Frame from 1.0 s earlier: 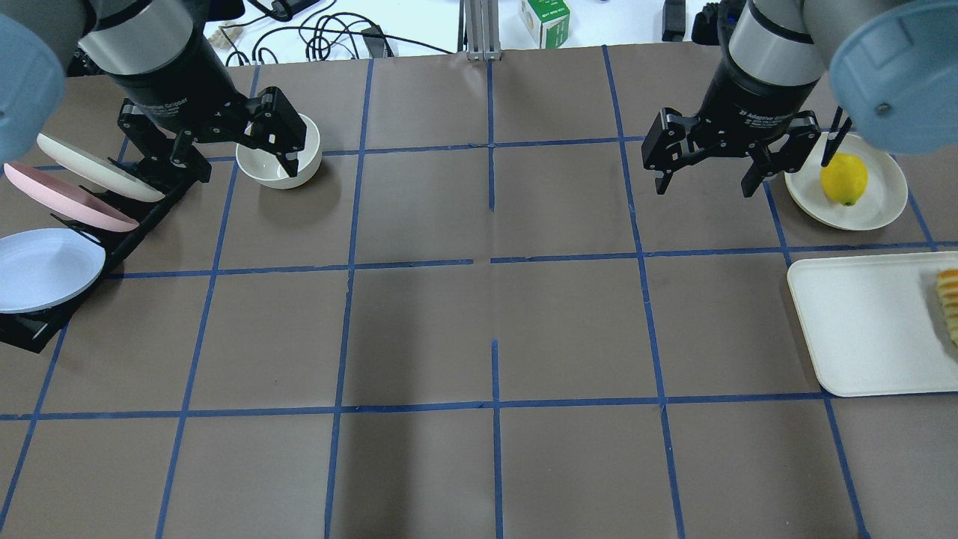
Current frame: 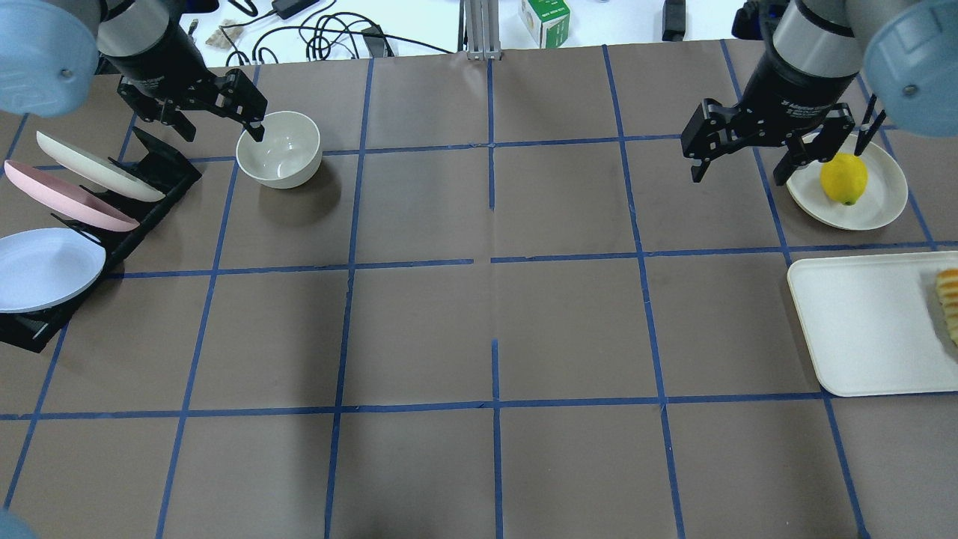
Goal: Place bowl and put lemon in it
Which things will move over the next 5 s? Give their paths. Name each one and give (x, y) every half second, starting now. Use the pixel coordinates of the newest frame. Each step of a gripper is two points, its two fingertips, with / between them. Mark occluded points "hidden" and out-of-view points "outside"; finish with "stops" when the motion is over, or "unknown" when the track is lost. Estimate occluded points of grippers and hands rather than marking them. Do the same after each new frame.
white bowl: (278, 150) (278, 150) (278, 150) (278, 150) (281, 151) (311, 144) (369, 169) (435, 206) (486, 238) stops
yellow lemon: (843, 178) (843, 178) (843, 178) (843, 178) (843, 178) (843, 178) (844, 172) (845, 163) (819, 149) (748, 147) (685, 155)
robot's left gripper: (197, 136)/(258, 136) (211, 137)/(260, 137) (213, 154)/(258, 153) (230, 166)/(267, 162) (251, 166)/(257, 165) (276, 155)/(276, 155) (355, 198)/(355, 198) (432, 234)/(432, 234) (447, 250)/(447, 250) (442, 249)/(450, 247) (393, 207)/(443, 196)
robot's right gripper: (701, 176)/(776, 179) (784, 152)/(852, 154) (804, 153)/(864, 155) (812, 159)/(868, 163) (816, 168)/(871, 173) (814, 177)/(866, 183) (822, 181)/(859, 185) (832, 169)/(873, 173) (780, 150)/(823, 154) (706, 150)/(750, 154) (640, 159)/(684, 164)

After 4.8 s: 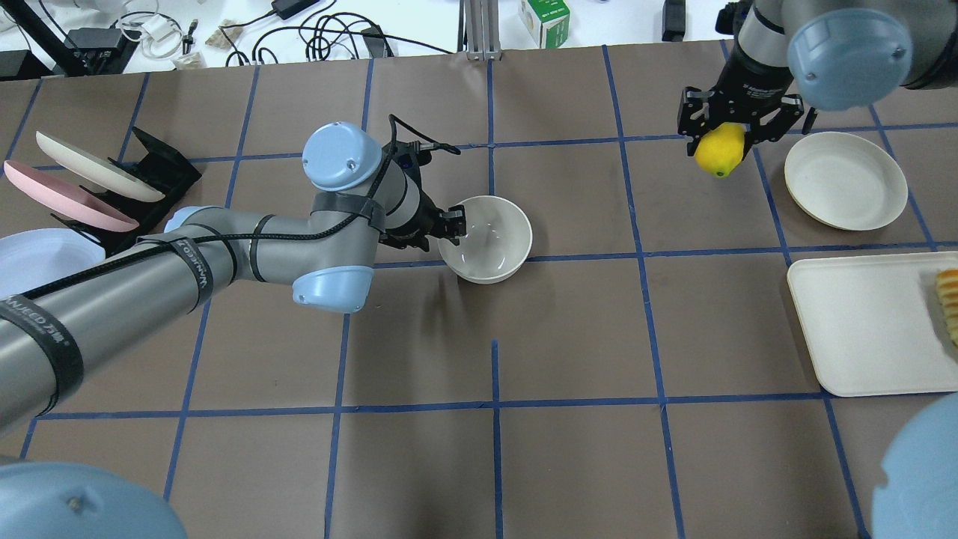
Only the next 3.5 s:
yellow lemon: (720, 148) (605, 171) (557, 192) (517, 212) (487, 236) stops
robot's left gripper: (410, 223)/(451, 213) (329, 181)/(391, 173) (227, 172)/(298, 167) (217, 176)/(289, 170) stops
robot's right gripper: (664, 155)/(708, 160) (577, 173)/(620, 179) (503, 198)/(543, 204) (473, 222)/(511, 228) (469, 236)/(505, 241) (468, 227)/(512, 233) (502, 184)/(561, 193) (617, 163)/(688, 175)

